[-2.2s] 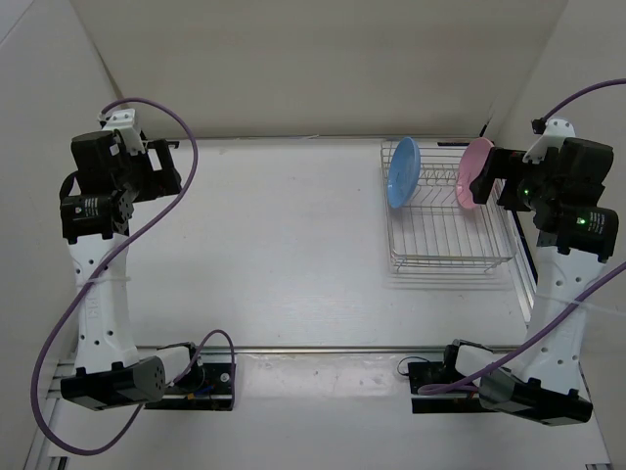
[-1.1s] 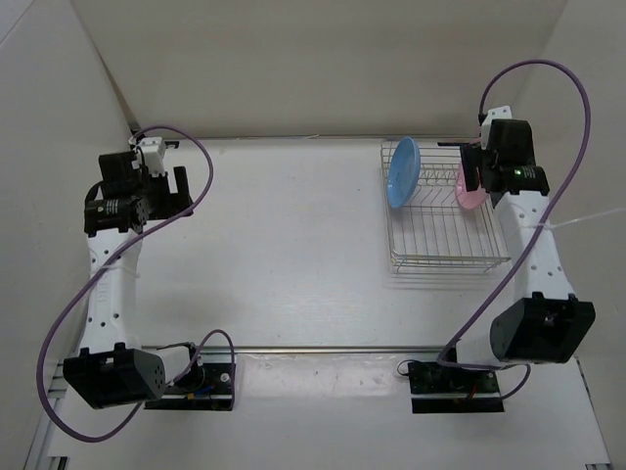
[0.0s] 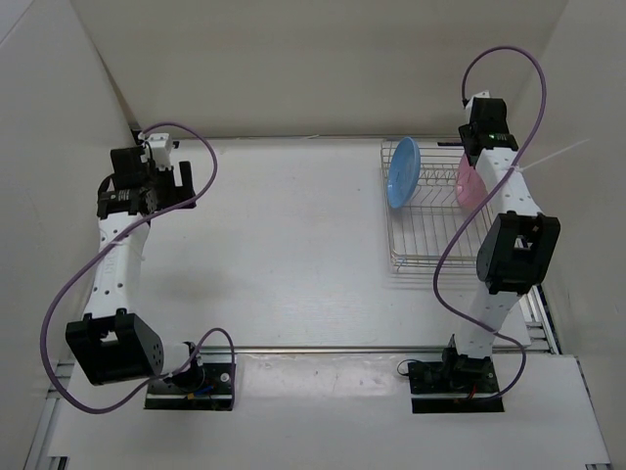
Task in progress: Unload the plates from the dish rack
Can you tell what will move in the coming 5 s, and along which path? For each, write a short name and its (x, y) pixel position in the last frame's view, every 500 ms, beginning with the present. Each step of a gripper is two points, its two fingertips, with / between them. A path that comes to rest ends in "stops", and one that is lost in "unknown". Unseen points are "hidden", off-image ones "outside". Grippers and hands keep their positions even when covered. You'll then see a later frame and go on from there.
pink plate: (475, 173) (475, 173) (476, 170) (476, 167) hidden (401, 168) (384, 190) (382, 191) (379, 191) (373, 199) (348, 235)
robot's left gripper: (161, 198)/(194, 196) (160, 196)/(193, 195) (156, 196)/(189, 194) (157, 198)/(190, 196) (173, 181)/(206, 184) (292, 154)/(314, 178) (332, 176)/(350, 200) (340, 165)/(354, 185) (343, 172)/(352, 185) (344, 170)/(345, 171) (296, 220)/(297, 220)
robot's right gripper: (485, 157)/(507, 151) (498, 158)/(501, 158) (502, 154)/(502, 154) (511, 134)/(511, 134) (518, 101)/(518, 101) (428, 161)/(428, 161) (419, 167)/(419, 167) (418, 167)/(418, 167) (419, 167)/(419, 167) (417, 175)/(419, 174) (414, 178)/(451, 163)

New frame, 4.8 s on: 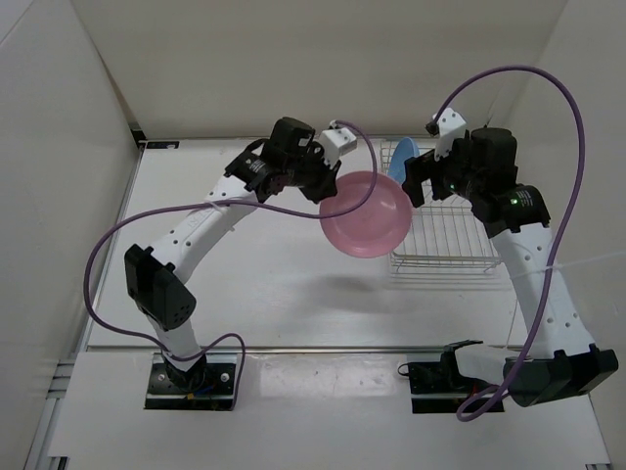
pink plate: (366, 214) (329, 258) (315, 281) stops
blue plate: (403, 172) (403, 172) (403, 172) (403, 172) (403, 172) (403, 172) (403, 172) (402, 169) (414, 147) (407, 147) (366, 209)
robot's left gripper: (334, 190)/(335, 191) (289, 244)/(290, 244) (292, 264)/(292, 265) (283, 256)/(301, 266) (233, 191)/(260, 204) (205, 206)/(237, 213) (202, 211)/(234, 218) (200, 211)/(232, 218) (201, 211)/(233, 217) (222, 180)/(250, 188) (311, 168)/(331, 188)
robot's right gripper: (404, 184)/(438, 166) (415, 178)/(452, 163) (415, 178)/(452, 163) (417, 176)/(455, 162) (419, 160)/(443, 147) (412, 153)/(430, 142) (414, 151)/(418, 149) (418, 146)/(418, 146) (430, 129)/(430, 129) (461, 107)/(461, 107) (390, 178)/(390, 178)

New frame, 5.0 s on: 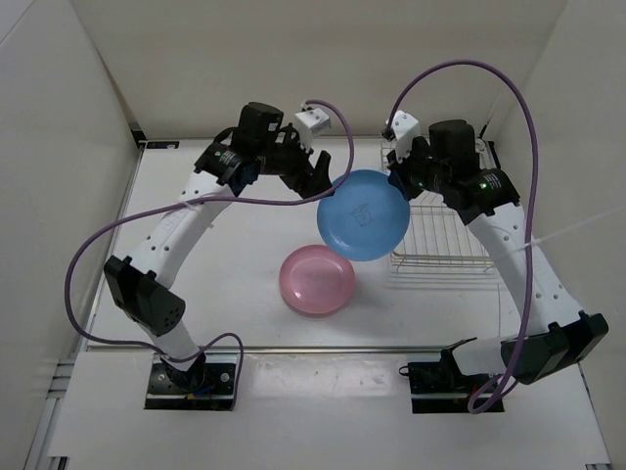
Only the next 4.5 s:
blue plate: (363, 214) (366, 211) (363, 210) (330, 230) (315, 260) (315, 269) (316, 272) stops
robot's left gripper: (313, 170)/(333, 190) (318, 178)/(336, 195) (333, 187)/(333, 188) (300, 208)/(300, 208) (288, 239)/(288, 239) (289, 250)/(290, 250) (291, 252)/(292, 252) (290, 254)/(293, 256) (280, 246)/(300, 258) (162, 192)/(196, 191)
robot's right gripper: (390, 179)/(390, 179) (394, 176)/(394, 176) (395, 176)/(395, 176) (417, 160)/(457, 147) (421, 158)/(462, 146) (420, 160)/(461, 148) (419, 160)/(459, 148) (419, 160)/(459, 148) (418, 163)/(458, 150) (479, 189)/(518, 193)

